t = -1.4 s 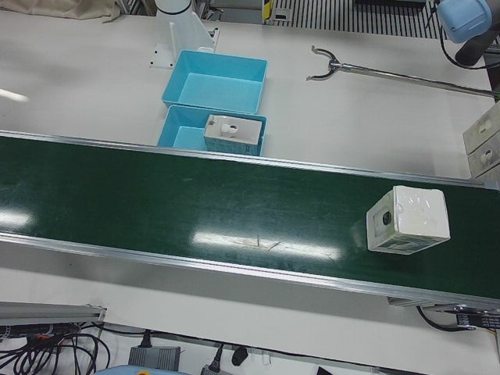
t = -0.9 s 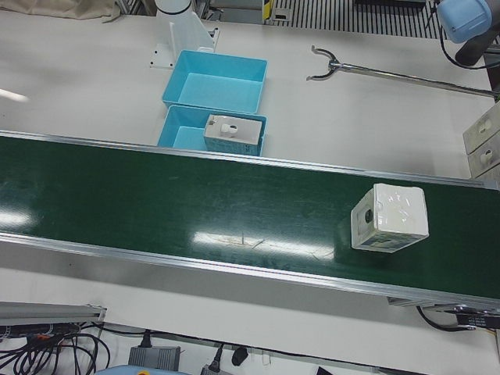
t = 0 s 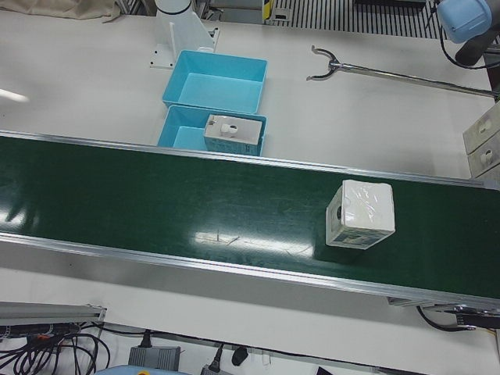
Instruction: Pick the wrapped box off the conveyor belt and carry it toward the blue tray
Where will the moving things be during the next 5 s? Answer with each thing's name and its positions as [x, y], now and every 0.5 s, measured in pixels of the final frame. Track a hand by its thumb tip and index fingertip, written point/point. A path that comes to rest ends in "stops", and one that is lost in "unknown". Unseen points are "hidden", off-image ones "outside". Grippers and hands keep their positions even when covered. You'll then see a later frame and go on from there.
white plastic-wrapped box: [360, 215] [343, 213] [326, 211] [309, 209] [293, 207] [276, 206] [260, 204] [244, 202] [228, 200] [211, 198] [195, 196]

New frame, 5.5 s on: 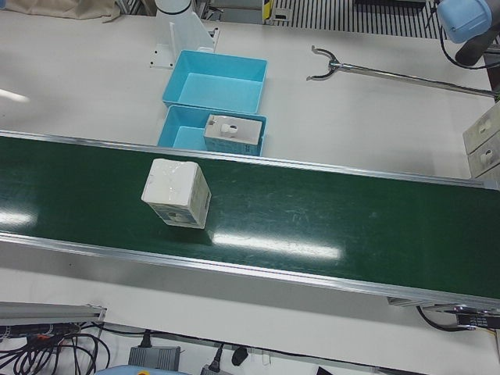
white plastic-wrapped box: [177, 194] [163, 192] [148, 190] [134, 189] [120, 187] [105, 185] [90, 183] [75, 181] [62, 180] [48, 178] [34, 176]

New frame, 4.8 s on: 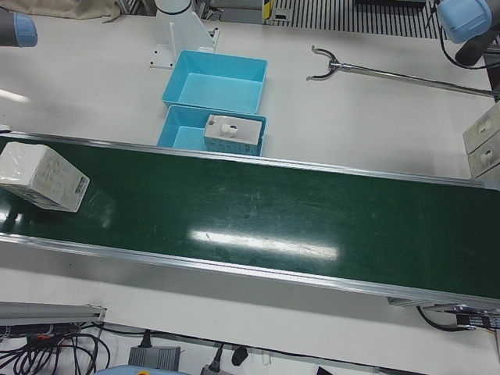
white plastic-wrapped box: [39, 177] [25, 175] [15, 174] [5, 172] [2, 155] [2, 134] [32, 107] [83, 75] [115, 70] [142, 74] [168, 78]
white five-fingered robot hand: [9, 129]/[0, 190] [12, 133]/[0, 192] [12, 137]/[0, 191] [12, 141]/[0, 190] outside outside outside [87, 30]/[74, 79] [109, 34]/[97, 78] [138, 39]/[127, 78] [166, 44]/[156, 77]

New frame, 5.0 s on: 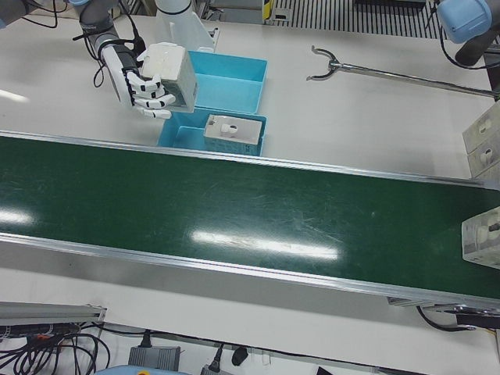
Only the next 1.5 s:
white plastic-wrapped box: [170, 78] [185, 105] [198, 127] [197, 127]
white plastic-wrapped box: [498, 236] [492, 233] [483, 230] [467, 227]
white five-fingered robot hand: [168, 45]/[158, 77] [175, 56]/[162, 95] [181, 66]/[165, 109] [180, 66]/[166, 107]

